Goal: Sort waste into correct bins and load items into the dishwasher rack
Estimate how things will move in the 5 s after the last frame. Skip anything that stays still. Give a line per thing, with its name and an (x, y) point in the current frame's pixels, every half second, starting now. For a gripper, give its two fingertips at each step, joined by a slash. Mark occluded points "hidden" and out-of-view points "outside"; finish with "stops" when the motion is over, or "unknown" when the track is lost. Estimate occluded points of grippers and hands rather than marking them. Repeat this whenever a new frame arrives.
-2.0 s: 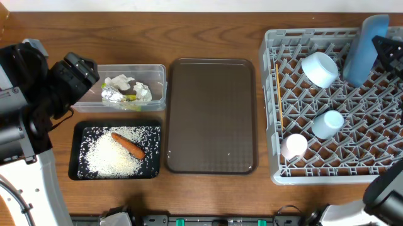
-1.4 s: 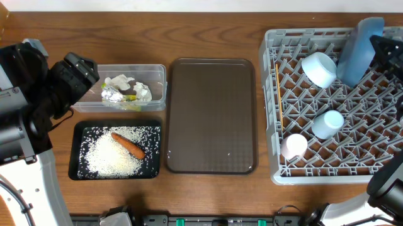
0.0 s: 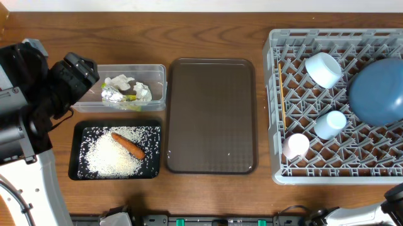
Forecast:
dark blue plate: (380, 92) (378, 101) (376, 109) stops
robot's right gripper: outside outside (390, 45)/(379, 53) (319, 10)/(314, 26) (255, 43)/(281, 45) (274, 45)/(311, 36) (282, 47)/(322, 37) (282, 49)/(322, 39) (307, 78)/(356, 61) (309, 153)/(356, 136) (294, 139)/(335, 125)

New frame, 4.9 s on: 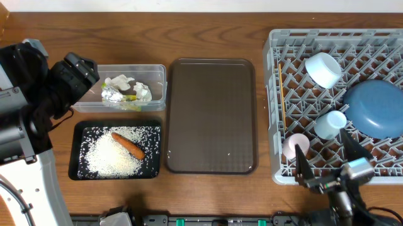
robot's left gripper: (74, 85)/(95, 64) (74, 85)/(95, 64) (74, 85)/(95, 64) (74, 85)/(95, 64) (74, 85)/(95, 64) (74, 85)/(95, 64) (76, 88)/(100, 69) (94, 136)/(125, 137) (120, 167)/(146, 166) (133, 154)/(155, 154) (134, 123)/(156, 129)
robot's right gripper: (296, 144)/(338, 130) (290, 127)/(326, 118) (284, 130)/(318, 125) (291, 130)/(326, 127) stops

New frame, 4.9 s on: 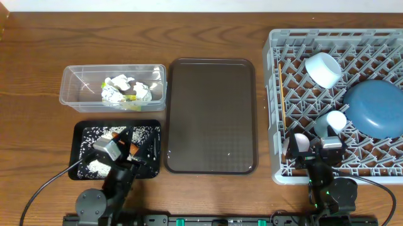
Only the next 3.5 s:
robot's left gripper: (133, 126)/(155, 131) (139, 127)/(159, 130) (141, 127)/(167, 136) (130, 125)/(157, 132) stops

